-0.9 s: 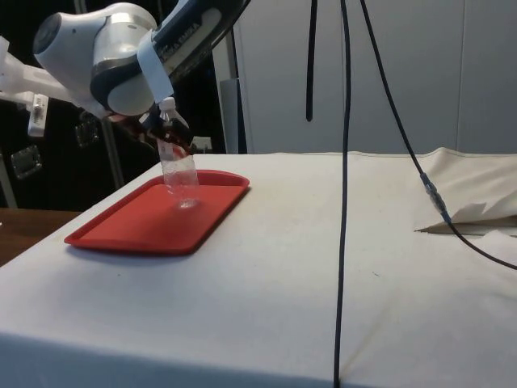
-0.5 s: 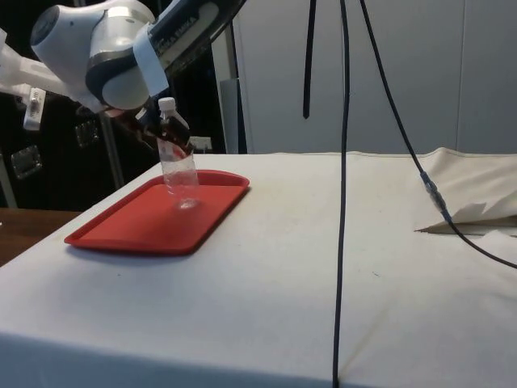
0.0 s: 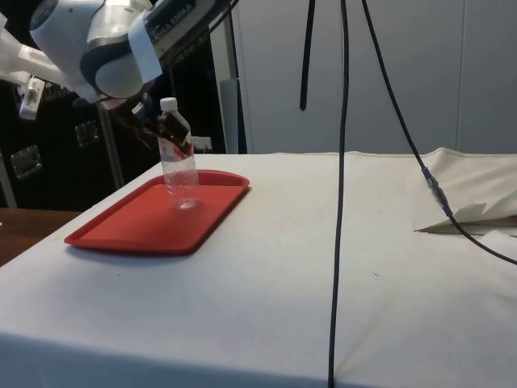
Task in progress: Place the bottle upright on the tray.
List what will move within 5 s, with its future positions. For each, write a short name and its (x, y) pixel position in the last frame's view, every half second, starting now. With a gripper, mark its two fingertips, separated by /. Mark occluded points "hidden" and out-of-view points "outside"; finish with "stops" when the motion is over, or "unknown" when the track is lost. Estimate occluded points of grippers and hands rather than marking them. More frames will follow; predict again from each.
black robot gripper: (188, 153)/(158, 154) (183, 153)/(153, 152) (178, 153)/(147, 150) (172, 151)/(141, 148) (166, 144)/(133, 141) (161, 133)/(126, 131) (157, 122)/(121, 120) (155, 112)/(117, 111) (154, 105)/(114, 105) (153, 96)/(111, 96) (151, 87)/(109, 87)

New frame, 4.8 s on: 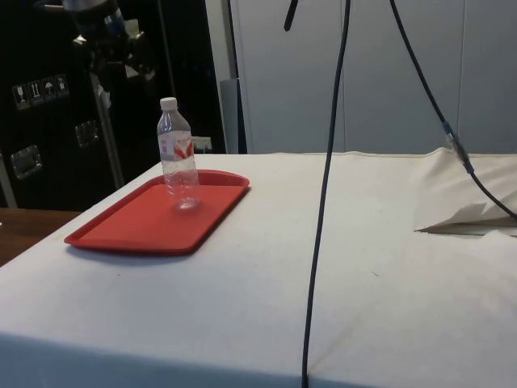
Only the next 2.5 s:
black robot gripper: (152, 91)/(110, 91) (151, 81)/(107, 82) (149, 71)/(105, 74) (149, 62)/(103, 67) (149, 54)/(100, 61) (149, 47)/(99, 55)

